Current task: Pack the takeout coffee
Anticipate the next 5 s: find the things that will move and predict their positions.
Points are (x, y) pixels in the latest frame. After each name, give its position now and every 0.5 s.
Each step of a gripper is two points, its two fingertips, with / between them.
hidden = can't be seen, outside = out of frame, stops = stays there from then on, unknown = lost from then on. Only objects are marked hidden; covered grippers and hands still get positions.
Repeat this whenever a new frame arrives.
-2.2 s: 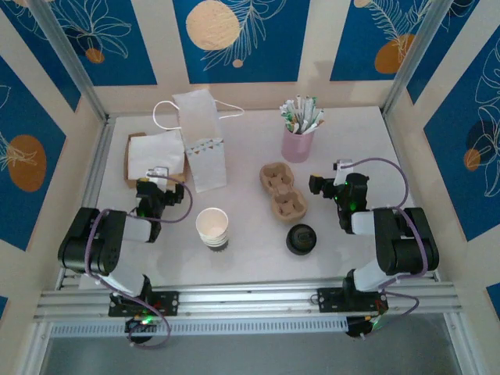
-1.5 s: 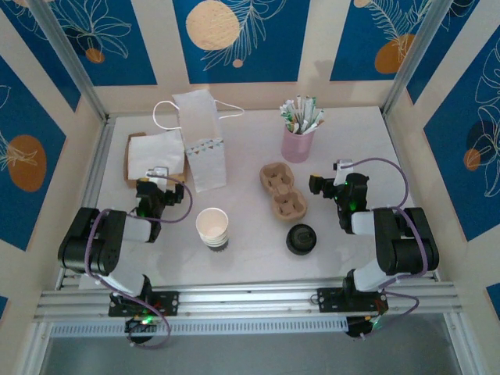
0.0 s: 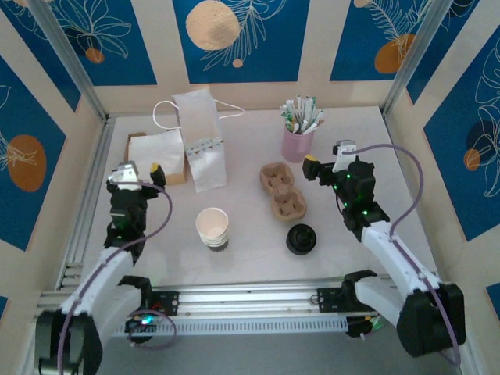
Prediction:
robot's left gripper: (123, 172)/(153, 165) (119, 182)/(146, 173) (147, 217)/(166, 205) (177, 235)/(186, 227) (187, 246)/(193, 238) (189, 243)/(194, 235) (191, 242)/(195, 234) (192, 241)/(197, 231) stops
robot's right gripper: (309, 157)/(337, 154) (319, 160)/(344, 167) (276, 177)/(293, 178) (240, 200)/(253, 195) (223, 216)/(232, 211) (222, 219)/(228, 215) (225, 218)/(227, 217) (224, 218)/(225, 217) (223, 217)/(224, 216) stops

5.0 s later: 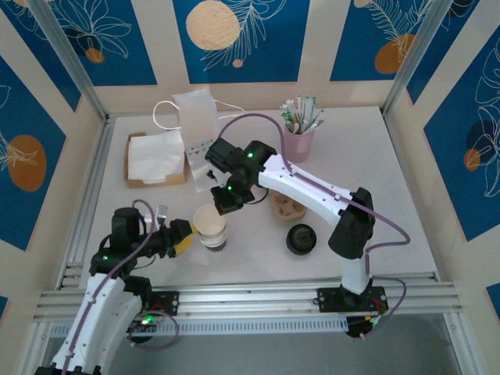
white paper cup: (210, 222) (224, 215) (239, 209) (253, 202) (250, 223) (250, 226) (254, 224) stops
robot's left gripper: (192, 240)/(197, 229) (192, 237)/(197, 227) (186, 231)/(195, 218) (175, 216)/(189, 206) (186, 214)/(206, 209) (203, 211)/(228, 212) (209, 203)/(234, 206) (217, 196)/(242, 201) (229, 196)/(254, 203) (239, 203)/(264, 212) (239, 203)/(264, 212)
robot's right gripper: (222, 213)/(223, 213) (224, 198)/(225, 198) (239, 182)/(240, 181) (269, 195)/(270, 195) (264, 214)/(265, 214) (263, 219)/(264, 218) (271, 217)/(273, 217) (270, 216)/(279, 215) (277, 214)/(305, 212) (290, 227)/(319, 228) (293, 231)/(321, 234)

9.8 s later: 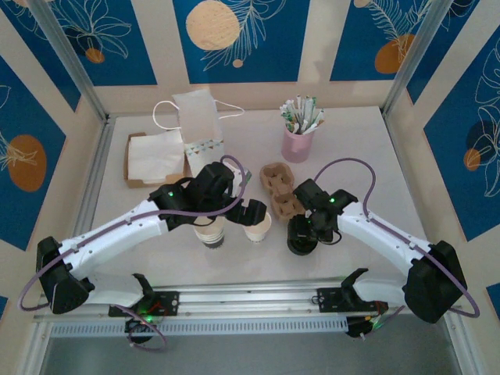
black cup lid: (302, 238) (306, 236) (310, 234) (314, 232) (318, 230) (322, 229) (326, 227) stops
stack of black lids: (302, 241) (305, 239) (309, 237) (313, 234) (317, 232) (321, 231) (326, 229) stops
robot's left gripper: (238, 202)/(263, 211) (237, 203)/(263, 212) (256, 204)/(277, 214) (281, 207)/(292, 212) (287, 216)/(294, 219) (305, 215)/(313, 218) (312, 236)/(318, 237) (307, 229)/(313, 229) (305, 225)/(311, 225) stops
robot's right gripper: (295, 235)/(316, 236) (296, 234)/(316, 236) (304, 228)/(323, 232) (308, 225)/(326, 231) (314, 221)/(333, 230) (325, 217)/(342, 228) stops

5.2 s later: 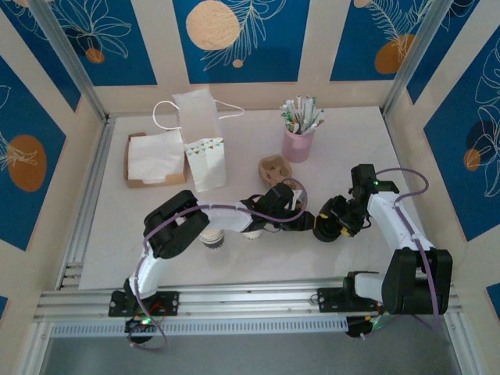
black cup lid: (328, 227) (328, 227) (328, 226) (331, 218) (334, 208) (309, 208) (284, 208) (259, 208) (249, 216) stops
robot's left gripper: (308, 225)/(315, 225) (307, 226)/(315, 226) (306, 227)/(315, 226) (306, 227)/(315, 227) (310, 216)/(322, 216) (285, 191)/(307, 198) (214, 186)/(240, 191) (181, 196)/(206, 197) (177, 201)/(203, 202) stops
robot's right gripper: (324, 217)/(340, 228) (325, 217)/(340, 228) (325, 216)/(340, 228) (327, 212)/(342, 224) (332, 199)/(347, 212) (324, 190)/(341, 200) (283, 196)/(301, 199) (252, 204)/(271, 201) (241, 214)/(260, 208) stops

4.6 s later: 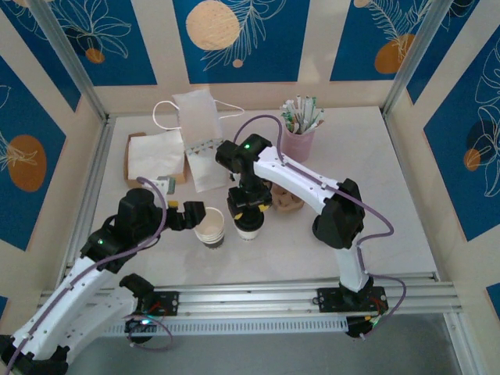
robot's left gripper: (178, 203)/(203, 204) (178, 203)/(202, 204) (179, 203)/(203, 204) (178, 203)/(203, 204) (179, 203)/(203, 204) (179, 203)/(203, 204) (181, 203)/(205, 204) (182, 203)/(205, 204) (182, 203)/(205, 204) (182, 202)/(206, 203) (168, 190)/(191, 192)
robot's right gripper: (240, 216)/(259, 210) (240, 217)/(258, 211) (239, 218)/(258, 212) (238, 218)/(257, 212) (238, 220)/(257, 213) (239, 220)/(257, 214) (237, 222)/(260, 214) (240, 218)/(256, 211) (242, 220)/(251, 216) (240, 219)/(251, 214) (248, 201)/(275, 191)

